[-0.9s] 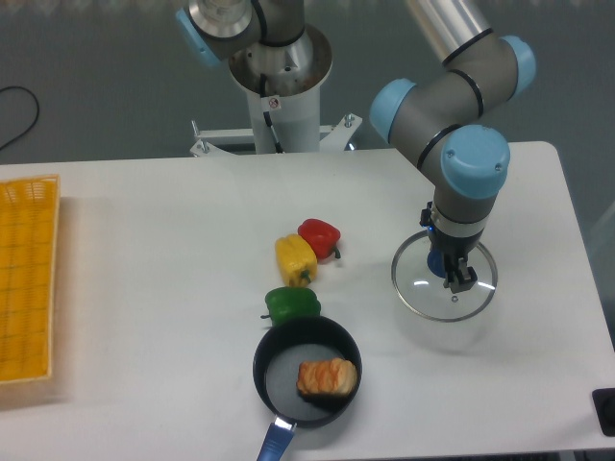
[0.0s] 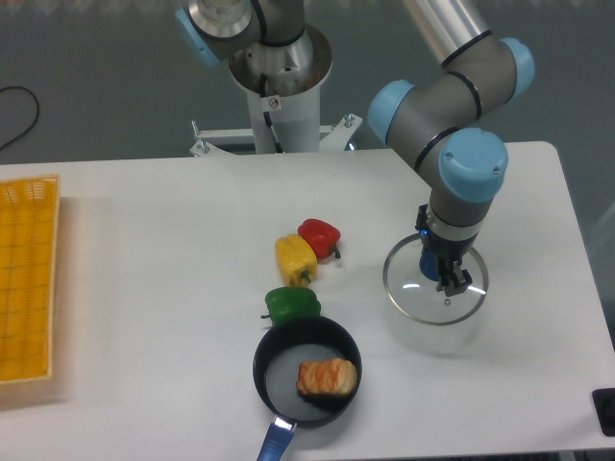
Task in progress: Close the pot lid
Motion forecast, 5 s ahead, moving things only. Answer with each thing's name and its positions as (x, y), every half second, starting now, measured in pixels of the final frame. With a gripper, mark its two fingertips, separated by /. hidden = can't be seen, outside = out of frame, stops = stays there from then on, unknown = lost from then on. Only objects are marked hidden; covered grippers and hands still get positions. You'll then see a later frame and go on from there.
glass pot lid with blue knob: (435, 279) (409, 289) (382, 301) (352, 312) (328, 318) (321, 326) (320, 336) (319, 344) (316, 352) (314, 359) (311, 364)
gripper: (442, 282)/(431, 257) (415, 293)/(404, 268) (389, 305)/(376, 279) (357, 317)/(344, 291) (333, 321)/(319, 297) (326, 328)/(311, 304) (327, 340)/(312, 316) (325, 348)/(310, 324) (323, 354)/(308, 330) (321, 362)/(305, 338) (318, 370)/(302, 346)

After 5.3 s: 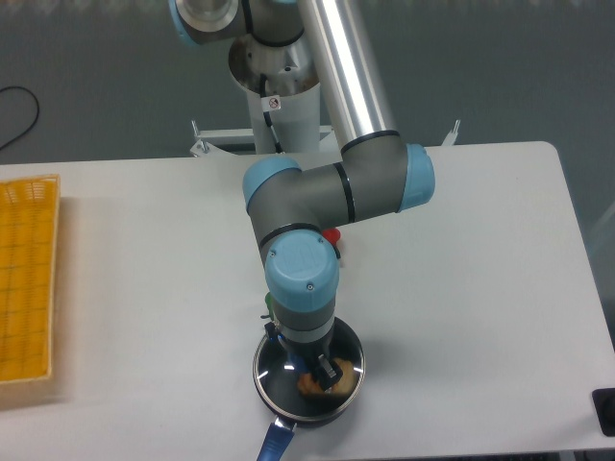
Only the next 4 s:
gripper: (315, 372)/(299, 348) (315, 373)/(299, 349) (314, 374)/(298, 350) (312, 373)/(297, 349) (311, 373)/(296, 349) (315, 379)/(290, 339) (315, 376)/(286, 329) (351, 302)/(323, 256) (413, 269)/(386, 224)

